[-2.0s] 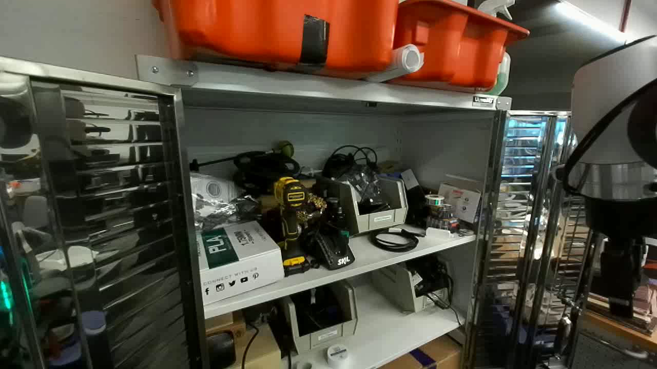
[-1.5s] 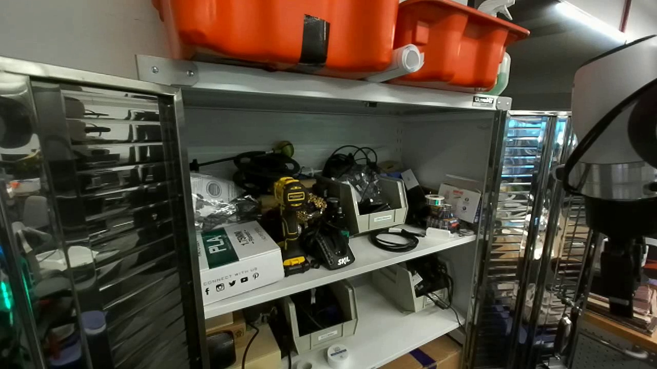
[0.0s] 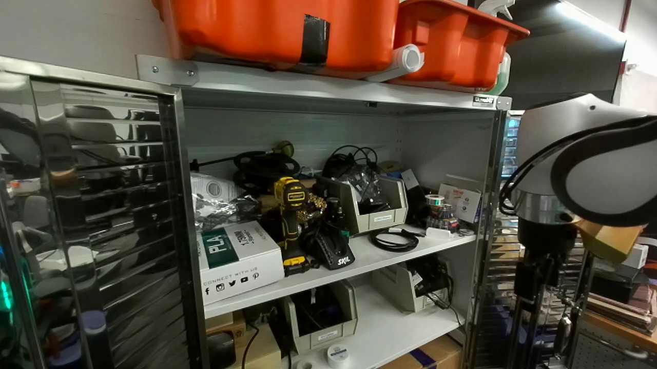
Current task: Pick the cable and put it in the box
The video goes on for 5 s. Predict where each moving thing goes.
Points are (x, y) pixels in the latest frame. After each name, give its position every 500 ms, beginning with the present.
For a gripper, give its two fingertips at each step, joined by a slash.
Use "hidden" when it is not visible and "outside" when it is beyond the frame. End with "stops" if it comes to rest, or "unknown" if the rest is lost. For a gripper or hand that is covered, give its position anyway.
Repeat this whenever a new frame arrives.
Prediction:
gripper: (549, 284)/(530, 309) (514, 269)/(486, 283) (490, 266)/(458, 275) (462, 254)/(429, 255) (449, 245)/(417, 241) (447, 244)/(416, 239) (438, 249)/(408, 244) (436, 249)/(406, 245) (436, 249)/(406, 248) (427, 249)/(411, 249) (427, 250)/(422, 250)

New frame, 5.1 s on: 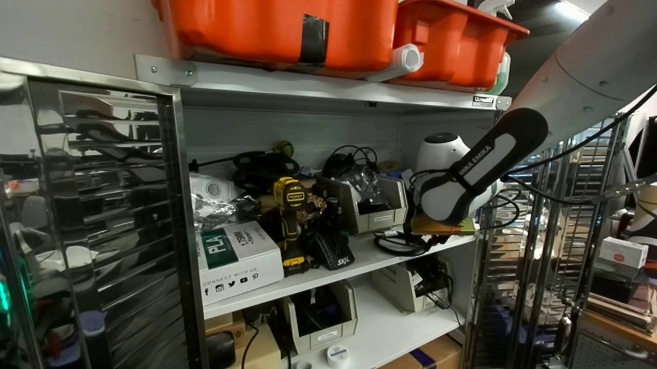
coiled black cable: (399, 243) (407, 240) (414, 232) (413, 217) (407, 199) (395, 190) (382, 187) (373, 188) (370, 191) stops
gripper: (427, 250)/(422, 250) (433, 258)/(429, 258) (445, 237)/(440, 238) (443, 218)/(438, 219) (436, 201)/(431, 200) (424, 196)/(420, 195) (409, 195)/(405, 193) (397, 193)/(394, 192) (396, 191)/(386, 188) (400, 179)/(376, 172) (411, 190)/(383, 185)

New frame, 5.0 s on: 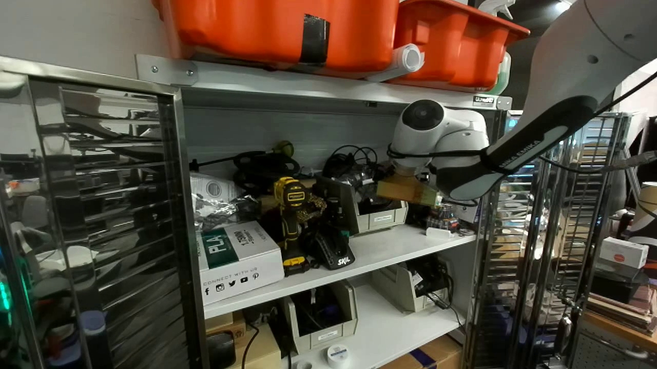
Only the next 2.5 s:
gripper: (411, 190)/(383, 185) (433, 219)/(400, 222) (471, 256)/(433, 266) (520, 189)/(480, 199) (541, 160)/(508, 165) (541, 157)/(513, 162)

